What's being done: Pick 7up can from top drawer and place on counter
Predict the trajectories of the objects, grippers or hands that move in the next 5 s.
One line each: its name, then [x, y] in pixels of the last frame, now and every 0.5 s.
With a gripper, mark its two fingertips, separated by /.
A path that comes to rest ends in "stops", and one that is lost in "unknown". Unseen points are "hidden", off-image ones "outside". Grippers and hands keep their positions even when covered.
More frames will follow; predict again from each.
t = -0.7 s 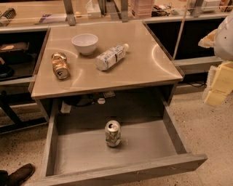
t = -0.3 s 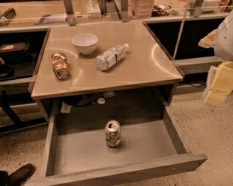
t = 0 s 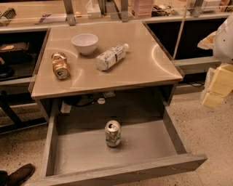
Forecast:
robot gripper with yellow fingers: [205, 106]/[199, 45] [183, 114]/[182, 58] [161, 123]/[164, 70] [143, 132]/[150, 83] [131, 143]/[142, 98] [126, 149]/[137, 108] [121, 151]/[133, 111] [116, 150]/[128, 112] [110, 150]/[123, 112] [107, 150]/[118, 118] [107, 143]/[114, 123]

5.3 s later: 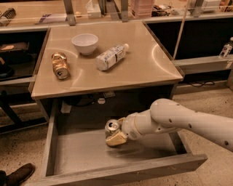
green and silver 7up can: [113, 133] [112, 129] [116, 117] [121, 100] [132, 82] [143, 64] [147, 52] [149, 46] [149, 46] [147, 51] [146, 53]
robot gripper with yellow fingers: [107, 142]/[114, 123] [106, 137]/[113, 119] [108, 123]/[116, 106] [113, 106]/[120, 90] [122, 87]/[130, 72] [134, 68]/[140, 55] [139, 56]/[145, 43] [141, 49]/[147, 37] [142, 48]/[147, 38] [141, 53]/[146, 43] [141, 54]/[146, 45]

